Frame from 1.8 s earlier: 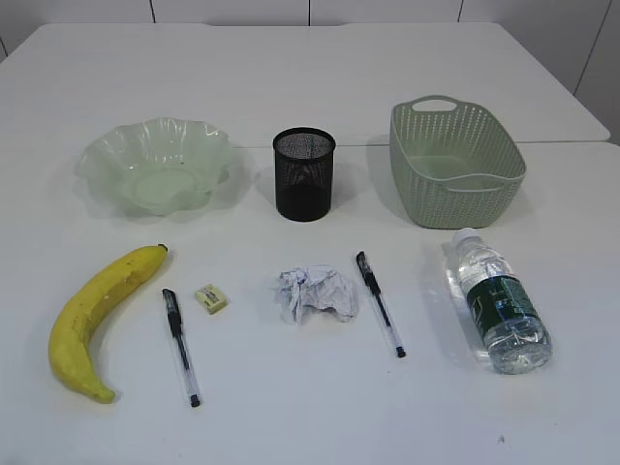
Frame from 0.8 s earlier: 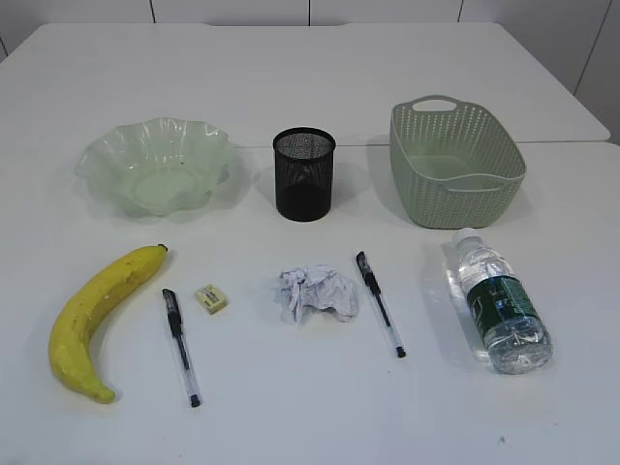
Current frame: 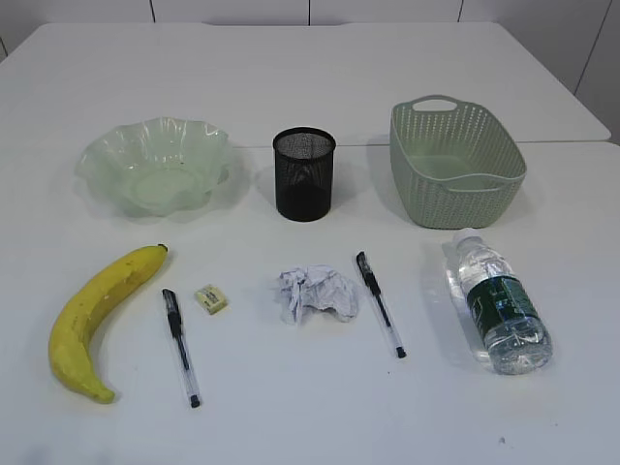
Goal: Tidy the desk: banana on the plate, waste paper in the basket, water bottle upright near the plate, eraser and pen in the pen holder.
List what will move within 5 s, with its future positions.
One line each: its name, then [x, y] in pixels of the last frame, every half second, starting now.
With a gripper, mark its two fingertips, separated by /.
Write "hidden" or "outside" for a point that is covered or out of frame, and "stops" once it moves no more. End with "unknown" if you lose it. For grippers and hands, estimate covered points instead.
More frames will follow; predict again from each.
yellow banana: [94, 313] [94, 313] [94, 313] [94, 313] [94, 313] [94, 313] [94, 313] [92, 309] [91, 281] [117, 228] [144, 174]
robot's left gripper: outside outside outside outside [20, 267]/[67, 272] [63, 276]/[109, 284] [76, 303]/[123, 315] [89, 311]/[114, 317] [80, 268]/[102, 273] [104, 105]/[128, 105] [149, 110]/[165, 100]

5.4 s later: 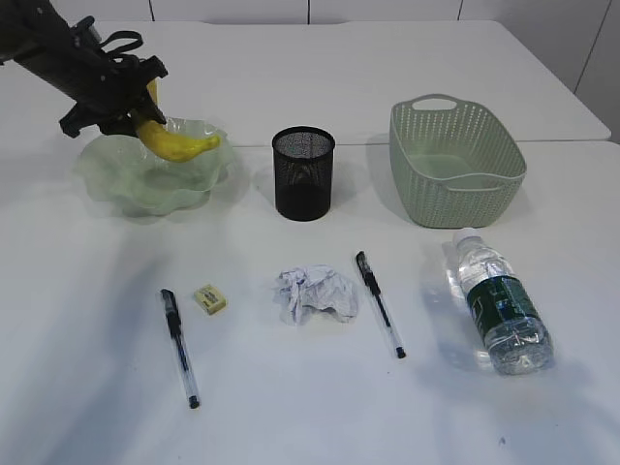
yellow banana: [166, 132] [169, 157] [175, 163] stops
robot's left gripper: [155, 128]/[169, 118] [159, 152]/[174, 142] [151, 153]/[179, 134] [111, 71]/[147, 59] [37, 83]/[72, 81] outside outside/[1, 254] outside/[22, 254] outside outside outside
robot's right gripper: outside outside outside outside outside outside [600, 245]/outside [420, 229]/[472, 212] [336, 248]/[378, 230] [303, 294]/[343, 271] [291, 298]/[333, 272]

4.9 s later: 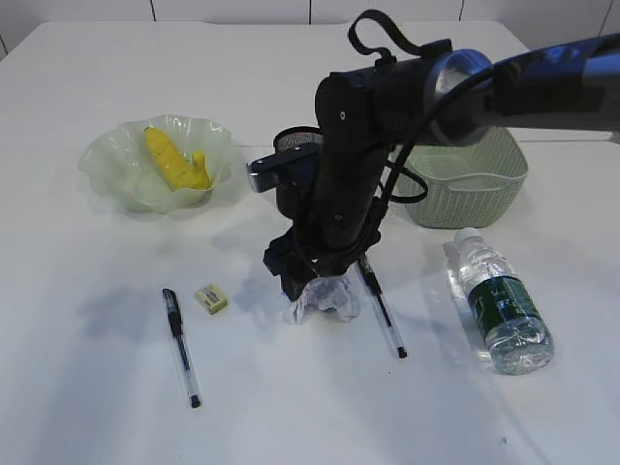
crumpled white paper: [320, 294] [329, 279] [338, 265] [346, 251] [419, 182] [458, 139] [456, 124] [452, 146] [440, 168] stops
robot's right gripper: [290, 294]/[332, 269] [296, 303]/[330, 282] [317, 306]/[330, 298] [342, 256]/[355, 247] [427, 194]/[442, 188] [452, 99]/[467, 96] [449, 113]/[465, 111] [435, 126]/[471, 121] [445, 107]/[487, 101] [470, 125]/[516, 116] [481, 168]/[527, 160]

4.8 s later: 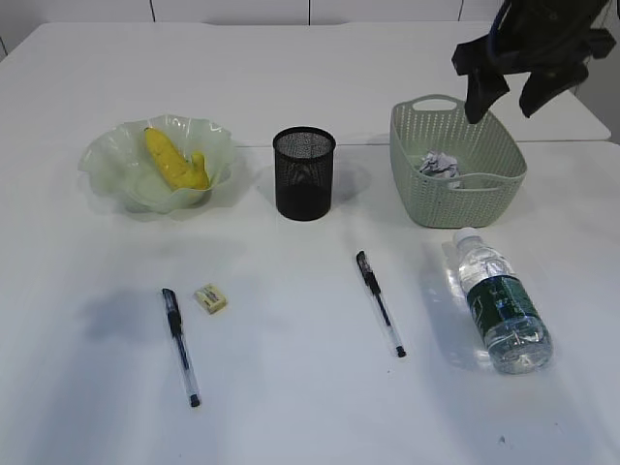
clear water bottle with green label: [502, 304] [502, 304] [502, 304] [502, 304] [502, 304] [502, 304] [505, 288] [510, 264] [515, 239] [549, 286] [550, 290]
robot's right gripper: [476, 119]/[522, 111] [487, 208]/[533, 199] [462, 256]/[514, 247] [456, 258]/[507, 249] [453, 272]/[504, 264] [455, 276]/[502, 268] [463, 278]/[495, 273] [468, 272]/[499, 267] [473, 200]/[508, 193] [517, 245]/[556, 235] [486, 242]/[519, 227]

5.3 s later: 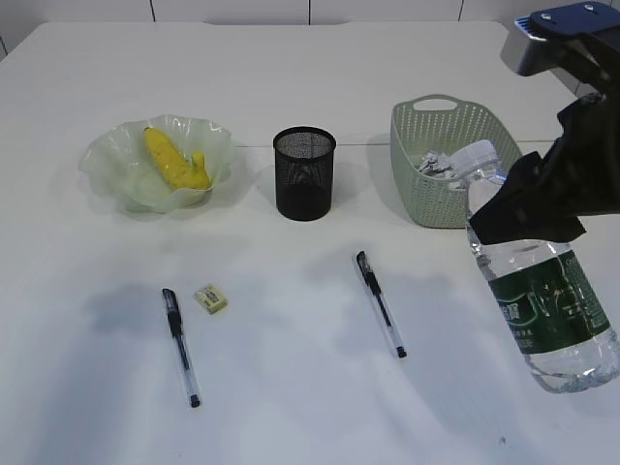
clear water bottle with green label: [537, 272] [525, 233] [524, 232] [508, 215] [455, 156] [401, 97] [374, 60] [377, 49] [379, 37] [381, 31] [351, 52]
robot's left gripper: outside outside outside outside outside outside outside outside outside outside [228, 88]/[239, 110]
robot's right gripper: [482, 233]/[512, 214] [473, 200]/[502, 179] [472, 199]/[501, 178] [466, 193]/[494, 171] [445, 179]/[470, 154] [371, 99]/[394, 70] outside outside outside outside outside

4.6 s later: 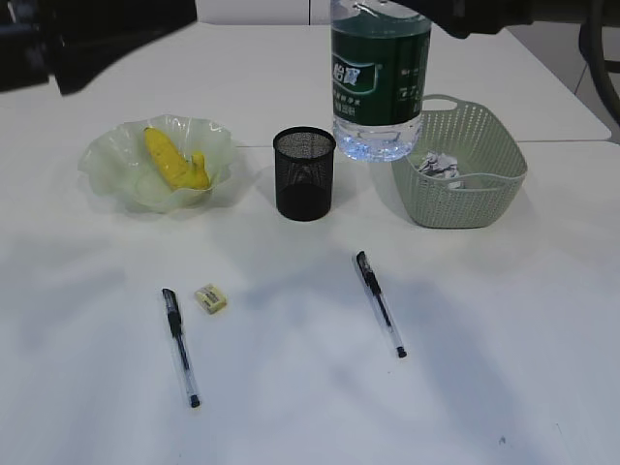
clear water bottle with green label: [381, 31] [347, 55] [254, 105] [235, 98] [216, 92] [197, 85] [180, 78] [119, 61] [54, 48] [50, 54] [80, 82]
robot's left gripper: outside/[192, 8] [228, 87]/[239, 111] [229, 83]/[241, 115] [229, 80]/[241, 111] [232, 79]/[240, 111] [234, 79]/[238, 100] [226, 92]/[239, 111] [129, 58]/[148, 68] [61, 42]/[83, 49] [57, 50]/[82, 57] [91, 65]/[113, 78]
robot's right gripper: outside outside [211, 29]/outside outside outside outside outside [193, 43]/[246, 7] [353, 186]/[403, 156] [445, 214]/[499, 176] [448, 212]/[501, 174]

